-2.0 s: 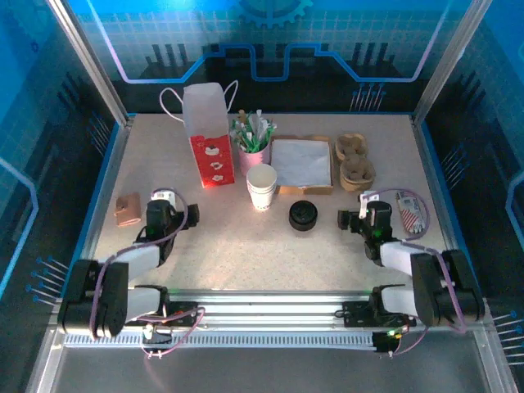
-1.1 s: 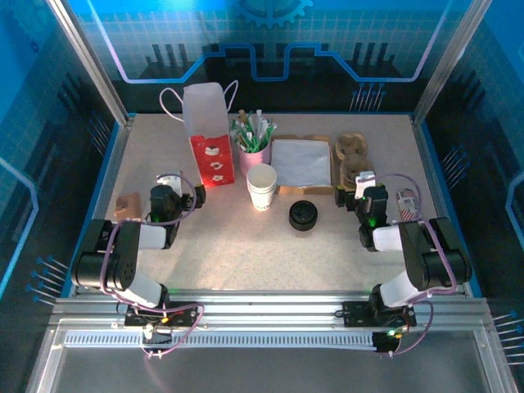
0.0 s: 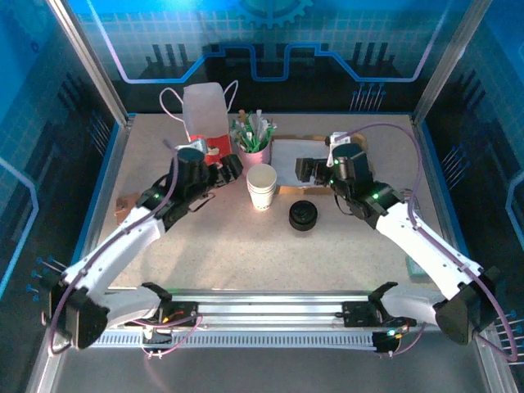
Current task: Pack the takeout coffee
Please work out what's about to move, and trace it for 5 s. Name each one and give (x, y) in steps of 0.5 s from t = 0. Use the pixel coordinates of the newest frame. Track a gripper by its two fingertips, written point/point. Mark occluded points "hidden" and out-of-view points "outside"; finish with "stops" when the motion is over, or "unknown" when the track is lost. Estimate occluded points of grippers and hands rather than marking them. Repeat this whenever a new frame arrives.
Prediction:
green paper cup: (261, 183) (261, 183) (261, 183) (260, 183) (260, 182) (260, 182) (260, 182) (260, 177) (261, 165) (260, 152) (251, 178)
robot's left gripper: (213, 172)/(236, 162) (230, 182)/(248, 177) (241, 179)/(250, 177) (241, 180)/(246, 179) (242, 179)/(247, 178) (244, 178)/(247, 177) (245, 177)/(246, 177) (246, 174)/(246, 174) (245, 165)/(245, 165) (241, 148)/(241, 148) (230, 172)/(230, 172)
robot's right gripper: (302, 161)/(333, 160) (306, 184)/(337, 180) (304, 191)/(335, 184) (306, 192)/(337, 185) (305, 195)/(336, 187) (304, 196)/(335, 188) (304, 196)/(335, 188) (304, 197)/(334, 188) (304, 199)/(334, 189) stops

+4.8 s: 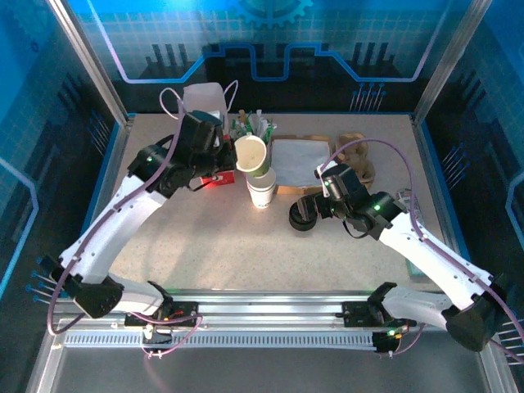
green paper cup: (252, 156) (249, 211) (255, 231) (263, 244) stops
black cup lid: (303, 213) (303, 213) (303, 213) (303, 213) (303, 213) (303, 213) (302, 213) (302, 213) (303, 212) (302, 209) (292, 211)
robot's left gripper: (232, 154)/(232, 154) (231, 202)/(232, 202) (240, 221)/(240, 221) (248, 232)/(249, 232) (251, 233)/(251, 233) (251, 234)/(251, 234) (246, 232)/(255, 234) (234, 219)/(254, 224) (226, 214)/(248, 220) (226, 214)/(248, 219) (204, 200)/(232, 204)
robot's right gripper: (306, 202)/(336, 192) (309, 200)/(339, 193) (310, 207)/(339, 202) (303, 213)/(330, 207) (294, 216)/(319, 209) (293, 216)/(317, 209) (294, 217)/(316, 211) (295, 217)/(313, 211) (298, 216)/(314, 211) (298, 212)/(313, 208) (294, 212)/(308, 206)

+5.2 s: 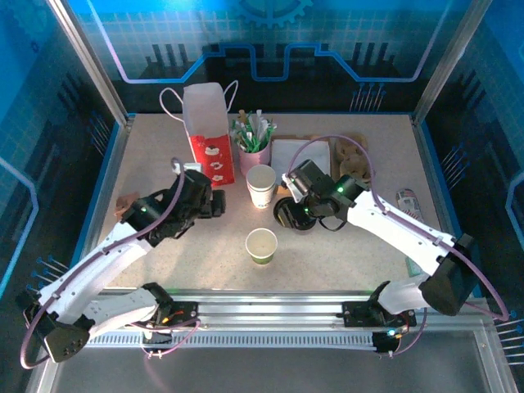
black cup lid: (287, 212) (267, 232) (261, 241) stops
robot's left gripper: (184, 196)/(217, 197) (154, 198)/(189, 194) (154, 199)/(188, 194) (154, 199)/(189, 194) (161, 201)/(195, 197) (192, 216)/(220, 212) (217, 234)/(239, 229) (227, 240)/(244, 235) (229, 237)/(243, 231) (233, 242)/(244, 237) (237, 241)/(245, 238)
robot's right gripper: (287, 217)/(301, 210) (268, 238)/(280, 228) (262, 247)/(274, 236) stops

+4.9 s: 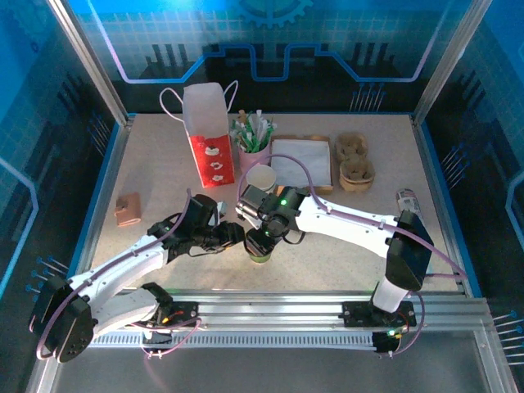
green paper cup: (259, 246) (263, 245) (268, 244) (283, 239) (314, 228) (343, 216) (355, 208) (355, 205) stops
black cup lid: (258, 242) (263, 241) (268, 240) (283, 235) (314, 224) (344, 211) (356, 203) (357, 200) stops
robot's left gripper: (238, 241)/(245, 238) (220, 226)/(238, 219) (195, 208)/(218, 202) (193, 206)/(216, 201) (194, 207)/(217, 201) (200, 199)/(222, 195) (201, 200)/(223, 196) stops
robot's right gripper: (259, 248)/(270, 237) (259, 247)/(270, 236) (261, 247)/(272, 236) (278, 245)/(289, 235) (307, 235)/(321, 227) (345, 213)/(361, 212) (354, 204)/(369, 205) (352, 201)/(367, 203) (350, 199)/(367, 201) stops

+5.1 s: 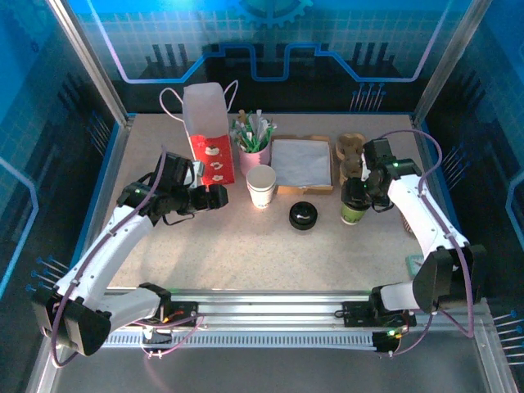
green paper cup: (261, 185) (261, 185) (261, 185) (261, 185) (261, 185) (261, 185) (261, 185) (263, 186) (264, 185) (261, 188) (253, 201)
black cup lid: (357, 197) (356, 204) (356, 207) stops
robot's left gripper: (204, 203)/(225, 199) (205, 205)/(227, 200) (206, 207)/(227, 203) (207, 207)/(228, 203) (230, 186)/(249, 182) (245, 180)/(258, 179) (243, 181)/(252, 180) (250, 181)/(250, 181) (250, 180)/(250, 180) (250, 175)/(251, 175) (247, 155)/(248, 155)
robot's right gripper: (348, 197)/(370, 200) (347, 205)/(369, 207) (346, 207)/(369, 208) (348, 203)/(373, 205) (346, 192)/(372, 195) (340, 192)/(366, 193) (338, 192)/(363, 193) (336, 193)/(361, 193) (330, 197)/(355, 195) (322, 199)/(347, 195) (313, 205)/(338, 198)

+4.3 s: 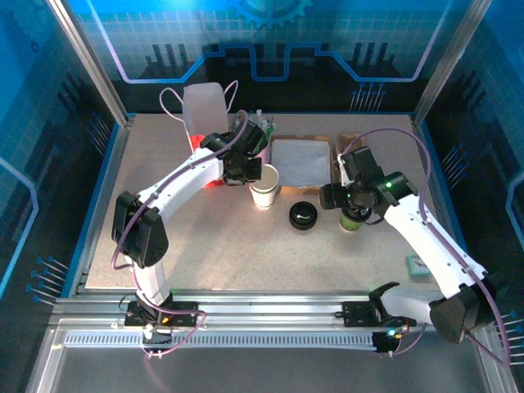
green paper cup: (264, 183) (256, 195) (249, 208) (242, 221) (247, 227) (252, 233) stops
robot's left gripper: (250, 178)/(250, 178) (250, 164)/(250, 164) (234, 163)/(234, 163) (226, 216)/(226, 216) (235, 224)/(236, 224) (237, 227)/(239, 227) (234, 227)/(243, 228) (228, 215)/(244, 217) (209, 202)/(227, 205) (188, 196)/(209, 198) (186, 196)/(208, 198)
robot's right gripper: (326, 198)/(351, 194) (316, 203)/(341, 197) (306, 209)/(330, 201) (298, 217)/(320, 209) (296, 219)/(318, 211) (297, 220)/(317, 212) (298, 219)/(317, 212) (298, 218)/(318, 211) (298, 218)/(317, 211) (299, 215)/(316, 209) (300, 209)/(317, 203)

